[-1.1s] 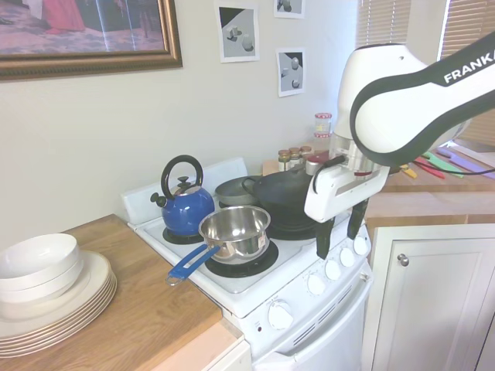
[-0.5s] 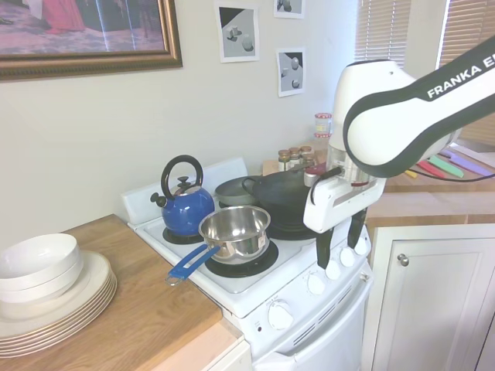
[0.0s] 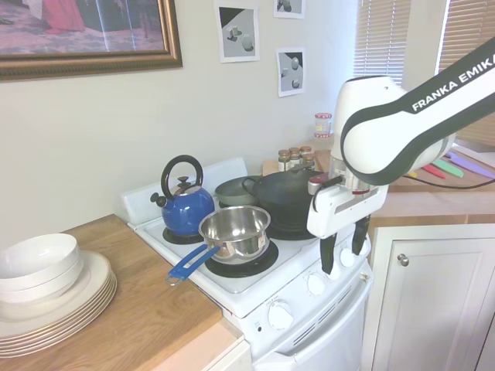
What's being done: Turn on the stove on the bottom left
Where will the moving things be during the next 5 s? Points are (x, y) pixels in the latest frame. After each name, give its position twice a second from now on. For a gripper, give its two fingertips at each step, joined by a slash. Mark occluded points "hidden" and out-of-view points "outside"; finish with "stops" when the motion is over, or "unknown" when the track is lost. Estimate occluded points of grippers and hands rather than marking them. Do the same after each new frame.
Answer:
gripper: (354, 250)/(330, 264) (353, 253)/(330, 268) (348, 258)/(336, 266) (339, 265)/(337, 267) (331, 268)/(331, 268) (325, 272)/(325, 272) (321, 271)/(321, 271) (318, 272)/(318, 272) (314, 275)/(314, 275) (315, 282)/(315, 282) (318, 287)/(318, 287)

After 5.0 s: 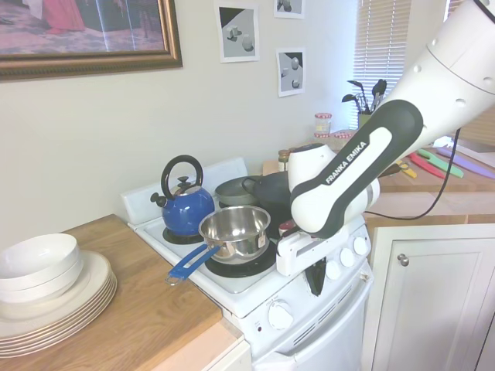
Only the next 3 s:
gripper: (318, 287)/(318, 287) (317, 292)/(317, 292) (318, 292)/(318, 292) (315, 294)/(315, 294) (315, 293)/(315, 293) (335, 285)/(335, 285) (340, 280)/(339, 281)

